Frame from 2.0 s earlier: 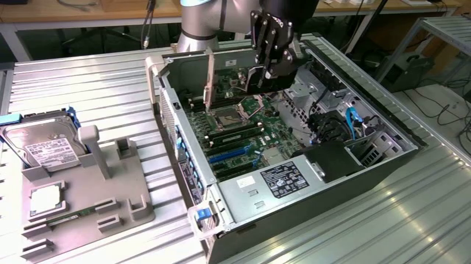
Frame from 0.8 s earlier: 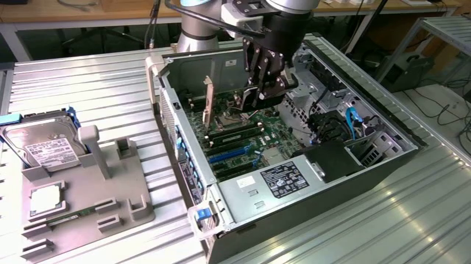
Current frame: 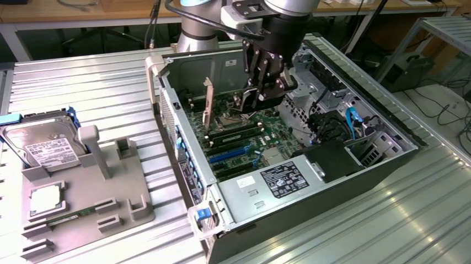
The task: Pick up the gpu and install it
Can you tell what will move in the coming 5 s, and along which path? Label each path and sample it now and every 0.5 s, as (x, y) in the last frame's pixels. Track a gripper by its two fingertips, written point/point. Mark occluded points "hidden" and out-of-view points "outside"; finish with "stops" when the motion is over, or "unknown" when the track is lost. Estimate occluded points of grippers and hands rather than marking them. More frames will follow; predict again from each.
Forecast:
graphics card: (245, 103) (245, 104) (244, 105) (244, 106) (244, 107) (243, 108) (243, 109) (242, 110) (242, 111) stops
gripper: (253, 99)/(257, 106) (252, 100)/(257, 106) (252, 101)/(257, 107) (252, 102)/(256, 108) (252, 103)/(256, 109) (251, 104)/(256, 110) (251, 105)/(255, 111) (250, 106)/(255, 113) (250, 107)/(254, 114) stops

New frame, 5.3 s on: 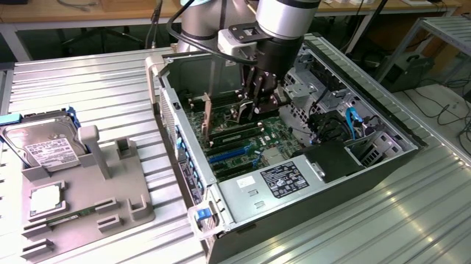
graphics card: (241, 114) (241, 115) (241, 116) (240, 117) (240, 117) (239, 120) (238, 122) (237, 125) (236, 127) (235, 130) (234, 132)
gripper: (249, 111)/(253, 117) (249, 112)/(253, 119) (248, 113)/(252, 119) (248, 114)/(252, 120) (248, 115)/(252, 121) (247, 117)/(251, 124) (247, 119)/(251, 126) (246, 122)/(250, 128) (244, 125)/(247, 131) (243, 127)/(247, 133) (242, 129)/(246, 135)

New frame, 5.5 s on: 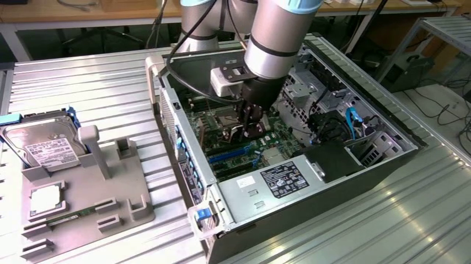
graphics card: (233, 135) (233, 137) (233, 139) (232, 140) (232, 141) (231, 142) (231, 143) stops
gripper: (240, 133)/(244, 139) (239, 134)/(243, 140) (239, 137)/(243, 143) (239, 138)/(242, 144) (239, 139)/(242, 145) (238, 140)/(241, 146) (237, 141)/(240, 147) (236, 142)/(239, 148) stops

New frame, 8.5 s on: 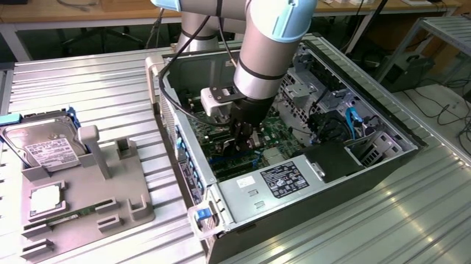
gripper: (233, 145)/(236, 152) (233, 145)/(236, 152) (232, 148)/(235, 155) (232, 149)/(235, 155) (231, 146)/(236, 155) (232, 144)/(237, 152) (234, 138)/(239, 147) (235, 132)/(240, 141) (237, 127)/(241, 136) (237, 129)/(240, 135) (239, 132)/(239, 132)

